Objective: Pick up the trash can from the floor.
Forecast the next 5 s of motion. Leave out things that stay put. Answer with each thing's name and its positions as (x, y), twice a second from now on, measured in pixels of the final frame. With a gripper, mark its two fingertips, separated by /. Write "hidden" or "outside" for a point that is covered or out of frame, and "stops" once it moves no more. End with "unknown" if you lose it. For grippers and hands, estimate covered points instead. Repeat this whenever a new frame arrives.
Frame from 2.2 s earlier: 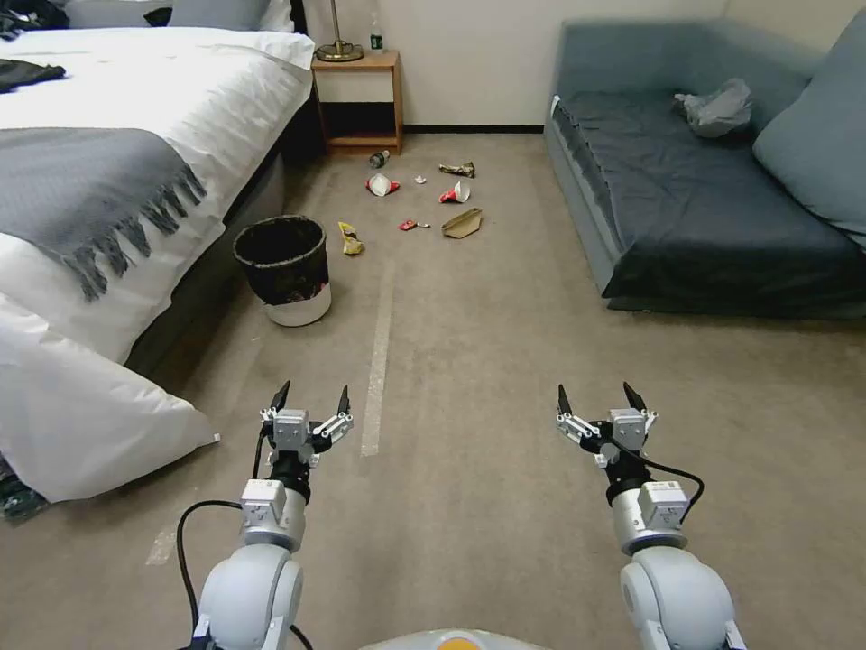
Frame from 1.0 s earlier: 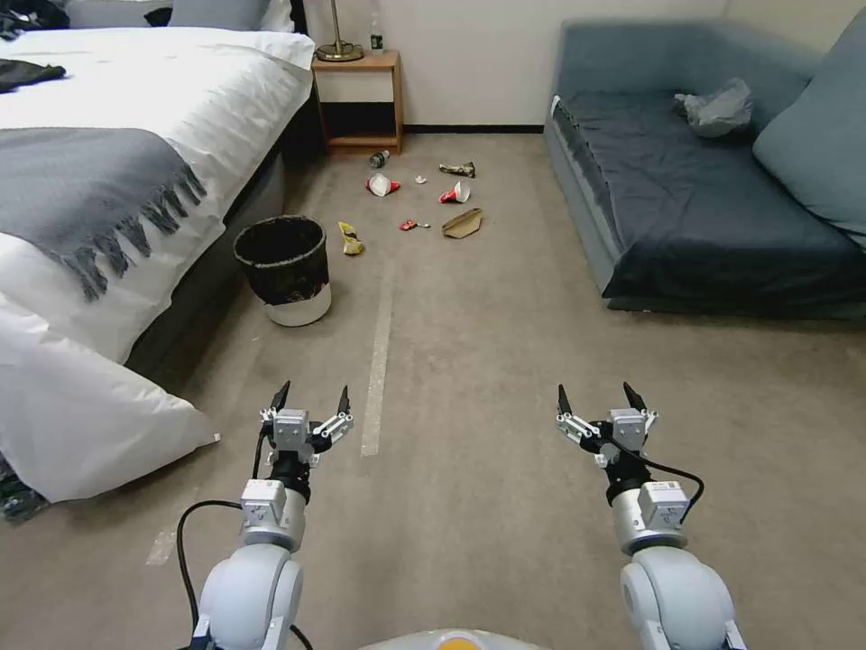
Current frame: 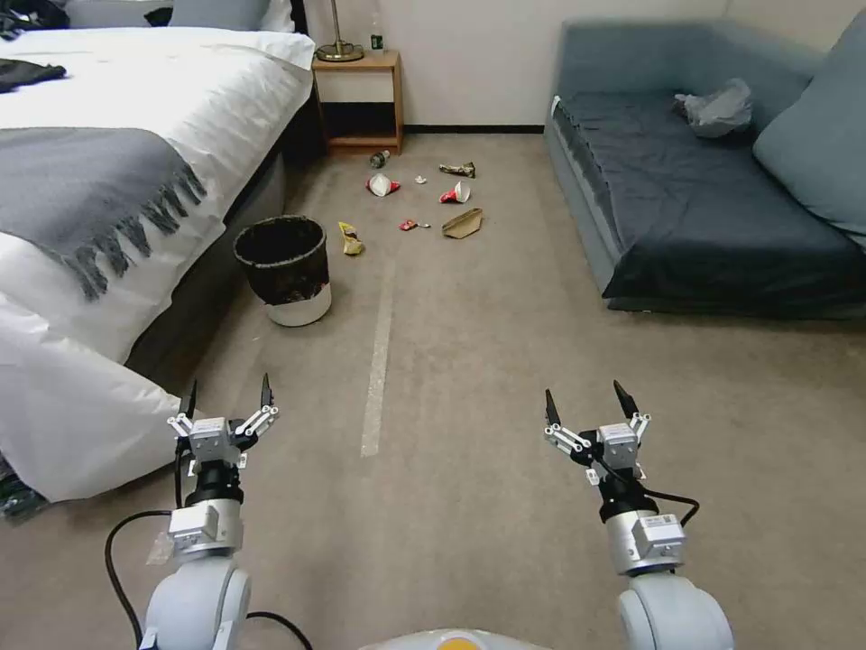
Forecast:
trash can with black liner: (284, 269) (288, 269) (301, 266) (318, 263) (333, 260) (333, 265) (333, 269) (329, 280) (325, 291) (321, 301) (317, 312)
robot's right gripper: (616, 381)/(549, 390) (612, 381)/(546, 390) (614, 382)/(548, 390) (611, 381)/(545, 389) (611, 374)/(545, 383) (597, 373)/(533, 388) (598, 374)/(534, 389) (595, 372)/(532, 387) (591, 374)/(527, 390) (586, 374)/(523, 392) (581, 373)/(518, 391)

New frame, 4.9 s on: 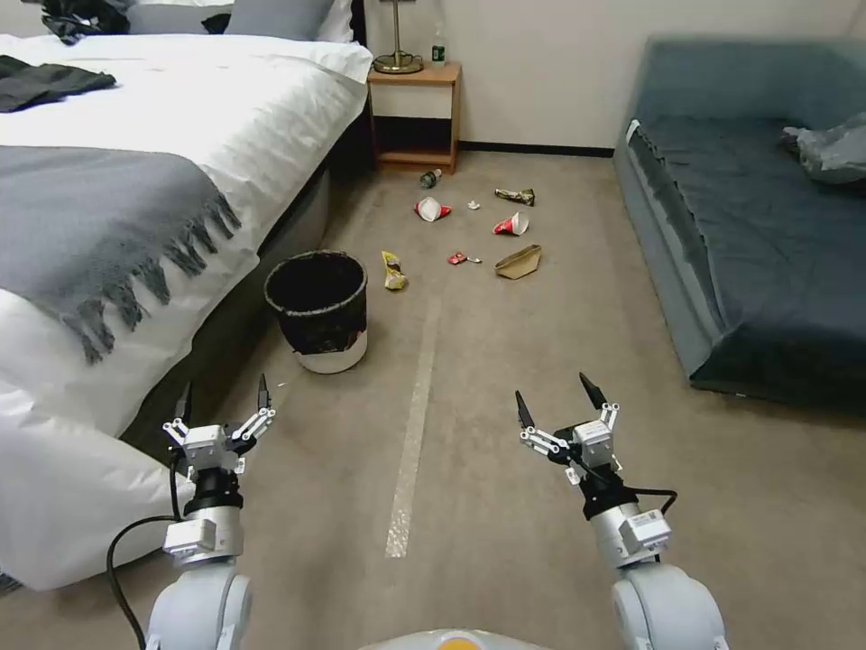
trash can with black liner: (318, 310) (314, 321) (309, 339) (302, 353) (297, 368) (292, 383) (286, 398) (281, 410) stops
robot's left gripper: (190, 381)/(263, 372) (189, 380)/(262, 370) (187, 381)/(260, 371) (186, 381)/(259, 370) (185, 382)/(257, 371) (178, 384)/(251, 371) (162, 388)/(238, 370) (163, 410)/(231, 381) (203, 428)/(253, 390) (215, 444)/(258, 406) (230, 436)/(248, 418)
robot's right gripper: (582, 373)/(519, 391) (578, 373)/(516, 391) (574, 372)/(513, 391) (571, 373)/(510, 393) (570, 374)/(509, 394) (568, 371)/(507, 392) (566, 371)/(506, 392) (561, 370)/(501, 393) (560, 372)/(502, 397) stops

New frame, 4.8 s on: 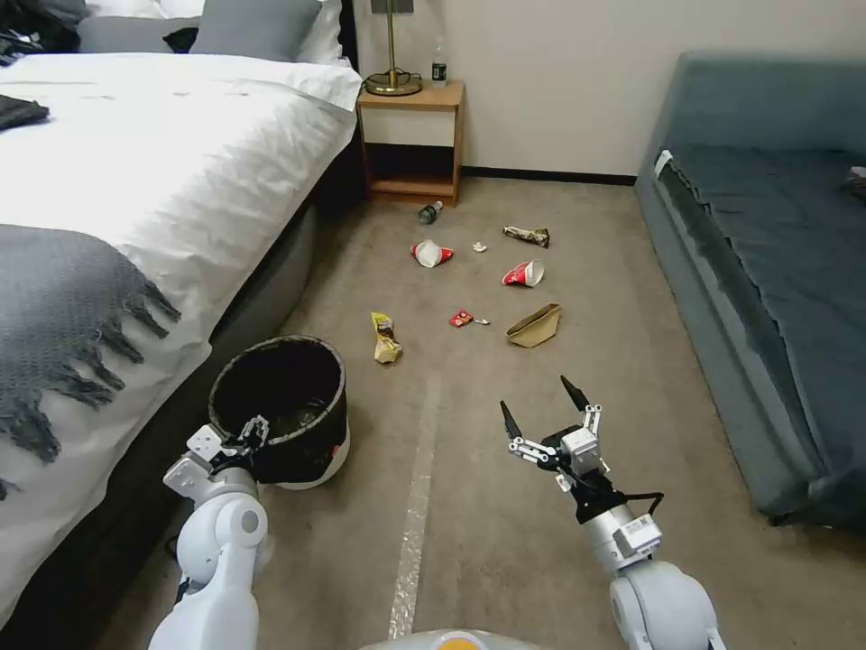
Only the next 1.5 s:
trash can with black liner: (281, 410) (294, 417) (288, 414) (296, 389)
robot's left gripper: (229, 440)/(256, 413) (235, 430)/(239, 426) (223, 416)/(225, 414) (221, 385)/(224, 383)

